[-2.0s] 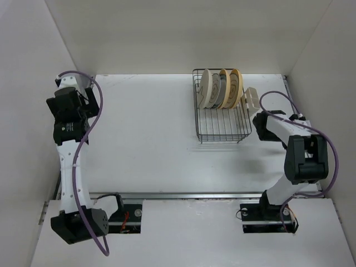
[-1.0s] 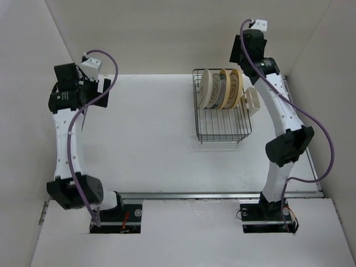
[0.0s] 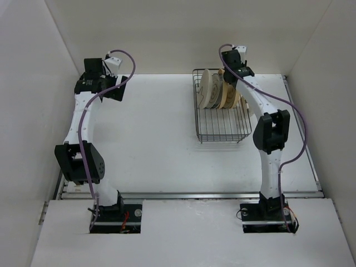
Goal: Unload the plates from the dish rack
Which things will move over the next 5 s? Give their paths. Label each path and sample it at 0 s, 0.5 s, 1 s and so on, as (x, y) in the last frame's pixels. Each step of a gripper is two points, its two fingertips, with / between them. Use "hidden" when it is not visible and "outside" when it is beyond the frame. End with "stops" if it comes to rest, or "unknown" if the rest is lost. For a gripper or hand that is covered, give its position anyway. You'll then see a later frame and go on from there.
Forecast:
yellow plate: (235, 89) (237, 89) (237, 89) (237, 88) (233, 85) (257, 44) (190, 87) (156, 108) (150, 109) (145, 111) (142, 114)
robot's left gripper: (100, 88)/(121, 95) (99, 88)/(120, 95) (99, 88)/(120, 96) (99, 91)/(119, 99) (99, 92)/(119, 99) (107, 93)/(127, 102) (126, 82)/(143, 88) (131, 103)/(140, 104) (133, 106)/(135, 106) (127, 112)/(129, 112) (120, 113)/(130, 110)
robot's right gripper: (236, 78)/(242, 79) (236, 78)/(245, 79) (237, 75)/(248, 76) (241, 76)/(244, 76) (246, 72)/(247, 72) (268, 40)/(269, 40) (188, 62)/(188, 62) (166, 96)/(166, 96) (164, 86)/(176, 83) (232, 66)/(246, 73) (233, 85)/(243, 89)

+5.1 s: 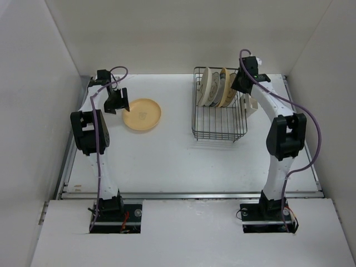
white plate with thin dark rim: (230, 90) (229, 89) hidden (159, 116) (158, 144) (157, 148) stops
robot's left gripper: (117, 113)/(129, 110) (107, 99)/(122, 97) (105, 99)/(121, 97) (98, 98)/(116, 97) (98, 98)/(116, 97) (96, 94)/(115, 93) (97, 91)/(116, 91) (98, 94)/(117, 94) (97, 94)/(117, 95) (102, 93)/(122, 95) (132, 95)/(151, 103)
robot's right gripper: (234, 87)/(238, 89) (237, 87)/(238, 87) (247, 53)/(248, 54) (165, 119)/(166, 119) (161, 139)/(165, 134) (167, 108)/(182, 98) (221, 68)/(235, 70) (227, 81)/(233, 82) (233, 81)/(235, 81) (241, 75)/(242, 75) (266, 50)/(267, 50)

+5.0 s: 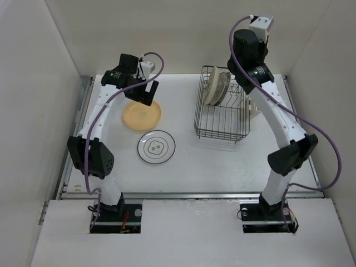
yellow plate: hidden (197, 88) (161, 121) (152, 116) (142, 111) stops
plate with green lettered rim: (222, 89) (224, 89) (225, 89) (225, 89) (224, 89) (224, 89) (224, 89) (228, 84) (229, 67) (167, 130) (157, 148)
robot's left gripper: (132, 96)/(151, 103) (148, 93)/(162, 95) (142, 107)/(150, 109) (128, 108)/(130, 108) (124, 112)/(129, 110) (117, 111)/(130, 109) (110, 105)/(124, 104) (108, 107)/(123, 105) (108, 107)/(123, 105) (101, 106)/(117, 104) (101, 109)/(117, 107)
robot's right gripper: (266, 50)/(267, 50) (210, 86)/(210, 86) (176, 108)/(176, 108) (162, 98)/(177, 94) (209, 69)/(226, 75) (228, 86)/(238, 91) (231, 89)/(233, 90) (235, 85)/(235, 85) (245, 68)/(245, 68) (166, 135)/(166, 135) (164, 139)/(174, 133)

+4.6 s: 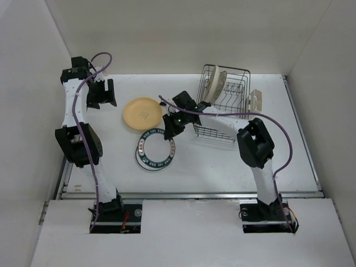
white plate with thin dark rim: (218, 87) (220, 87) (222, 87) (223, 87) (223, 87) (223, 87) (223, 87) (223, 87) (223, 85) (231, 77) (220, 75)
wire dish rack: (222, 103) (225, 103) (228, 103) stops
robot's right gripper: (165, 139)/(166, 138) (165, 141)/(175, 134) (171, 131)/(183, 125) (179, 123)/(192, 119) (177, 127)/(187, 124) (173, 141)/(183, 136) (180, 113)/(193, 109) (235, 61)/(247, 66) (230, 81)/(235, 83) (236, 79)/(236, 79) (248, 65)/(248, 65)

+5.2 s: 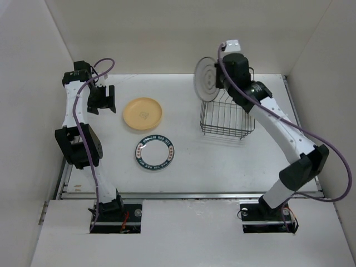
white plate with thin dark rim: (207, 79) (186, 108) (164, 138) (154, 152) stops
cream plate: hidden hidden (216, 82) (216, 82) (216, 81) (214, 72) (186, 74) (146, 129) (143, 116) (143, 112) (142, 112)
robot's left gripper: (99, 113)/(115, 112) (99, 113)/(116, 112) (99, 113)/(115, 111) (98, 114)/(114, 112) (99, 121)/(116, 119) (102, 119)/(118, 118) (120, 111)/(135, 112) (126, 121)/(136, 122) (131, 122)/(133, 121) (123, 112)/(133, 110) (112, 107)/(130, 107)
robot's right gripper: (217, 75)/(218, 75) (165, 140)/(169, 137) (167, 130)/(180, 123) (219, 54)/(237, 61) (226, 82)/(226, 82) (231, 71)/(233, 71) (187, 72)/(189, 71) (157, 122)/(158, 122) (155, 114)/(162, 112) (169, 98)/(183, 97) (180, 93)/(196, 92)

